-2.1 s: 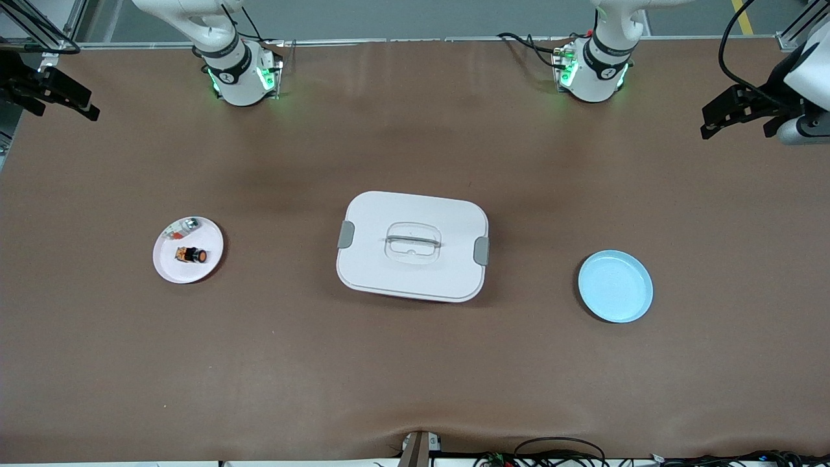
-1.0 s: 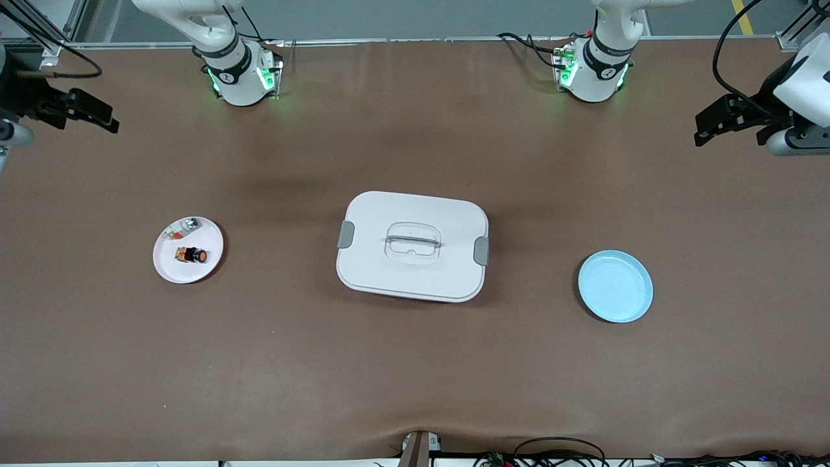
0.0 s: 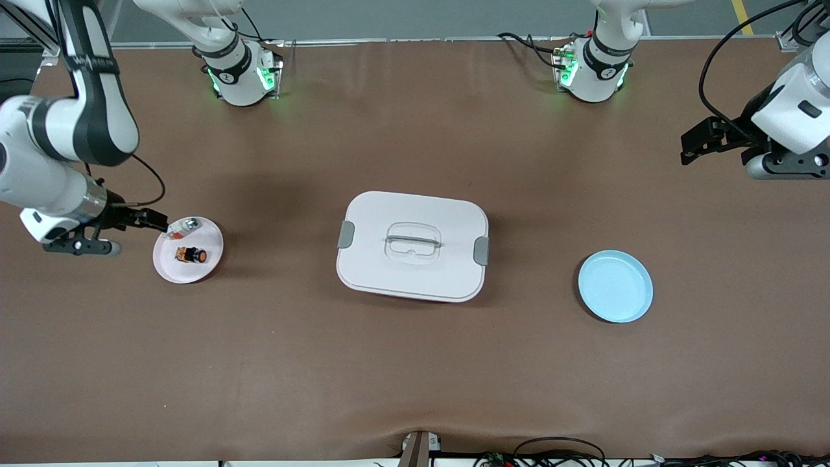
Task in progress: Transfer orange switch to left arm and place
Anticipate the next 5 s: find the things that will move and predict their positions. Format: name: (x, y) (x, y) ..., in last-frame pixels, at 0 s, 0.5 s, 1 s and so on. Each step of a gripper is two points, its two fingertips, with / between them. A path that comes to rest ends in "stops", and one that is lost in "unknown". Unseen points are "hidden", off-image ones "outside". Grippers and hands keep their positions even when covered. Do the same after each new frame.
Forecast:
orange and black switch: (191, 254) (191, 254) (191, 254) (191, 254) (191, 254) (192, 248) (196, 230) (217, 209) (300, 174) (381, 151) (443, 142)
robot's left gripper: (685, 160)/(740, 161) (680, 167)/(735, 168) (676, 178)/(730, 179) (675, 182)/(729, 183) (674, 183)/(728, 184) (671, 183)/(724, 184) (658, 181)/(712, 184) (607, 167)/(660, 166) (564, 145)/(613, 150) (524, 136)/(566, 143) (485, 129)/(523, 130)
robot's right gripper: (125, 227)/(163, 229) (148, 243)/(182, 245) (162, 250)/(195, 252) (170, 254)/(201, 256) (177, 254)/(200, 256) (175, 254)/(199, 255) (158, 237)/(184, 238) (196, 205)/(223, 210) (271, 168)/(297, 182) (379, 129)/(401, 150) (445, 128)/(461, 154)

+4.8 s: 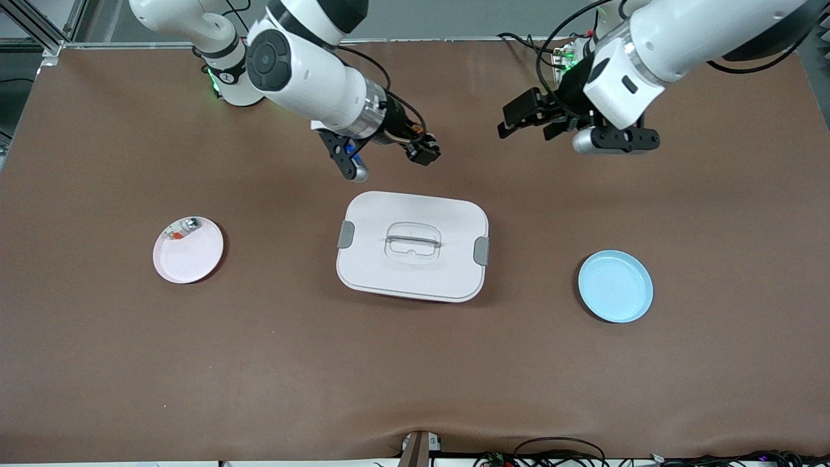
orange and black switch: (424, 147) (464, 138) (471, 134) (474, 134) (475, 135) (493, 144) (538, 166) (580, 185) (612, 198) (628, 218) (631, 244)
robot's left gripper: (501, 132)/(543, 134) (477, 127)/(513, 127) (471, 136)/(503, 140) (466, 146)/(494, 152) (465, 151)/(482, 155) (466, 152)/(480, 155) (483, 151)/(498, 156) (572, 188)/(588, 194) (607, 195)/(622, 205) (626, 215)/(638, 228) (622, 242)/(631, 256)
robot's right gripper: (418, 131)/(436, 155) (464, 131)/(477, 158) (476, 130)/(488, 158) (476, 131)/(488, 159) (477, 131)/(489, 159) (477, 131)/(489, 159) (494, 131)/(506, 159) (482, 124)/(497, 162) (448, 93)/(469, 133) (347, 46)/(377, 78) (263, 61)/(303, 79)

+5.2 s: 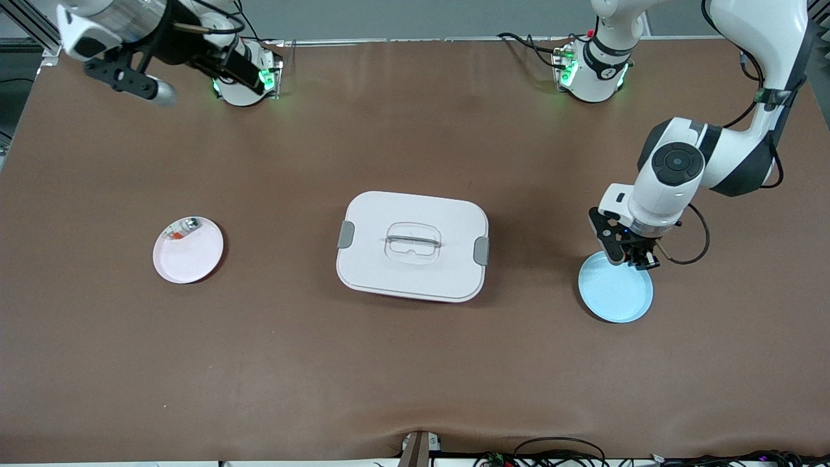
orange and black switch: (632, 254) (635, 274) (628, 278) (624, 279) (619, 281) stops
robot's left gripper: (625, 250)/(632, 264) (633, 272)/(638, 285) (625, 276)/(628, 288) (617, 277)/(620, 290) (613, 278)/(616, 291) (615, 278)/(618, 293) (622, 275)/(630, 302) (624, 271)/(642, 303) (642, 257)/(671, 291) (652, 246)/(694, 274) (641, 230)/(692, 238)
robot's right gripper: (220, 75)/(262, 89) (141, 110)/(188, 113) (73, 149)/(122, 149) (54, 171)/(103, 171) (40, 167)/(92, 167) (32, 163)/(86, 164) stops

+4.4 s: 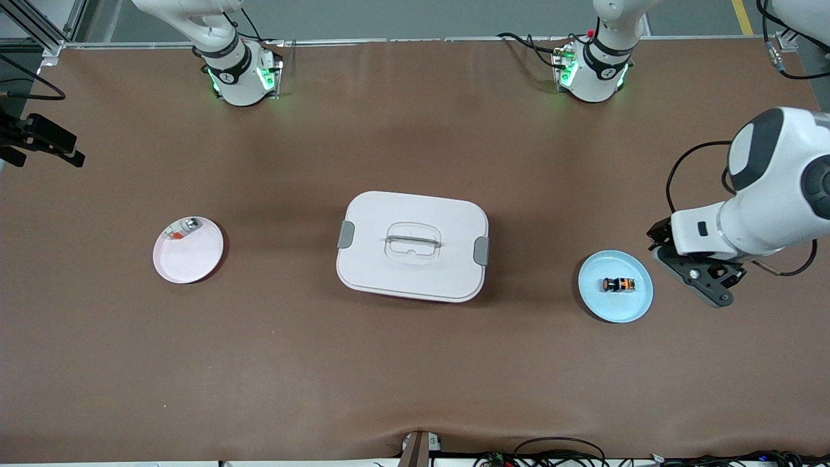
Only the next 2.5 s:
robot's left gripper: (653, 248)/(692, 279) (640, 232)/(691, 243) (651, 229)/(704, 231) (679, 225)/(735, 222) (701, 177)/(759, 171) (701, 144)/(758, 142)

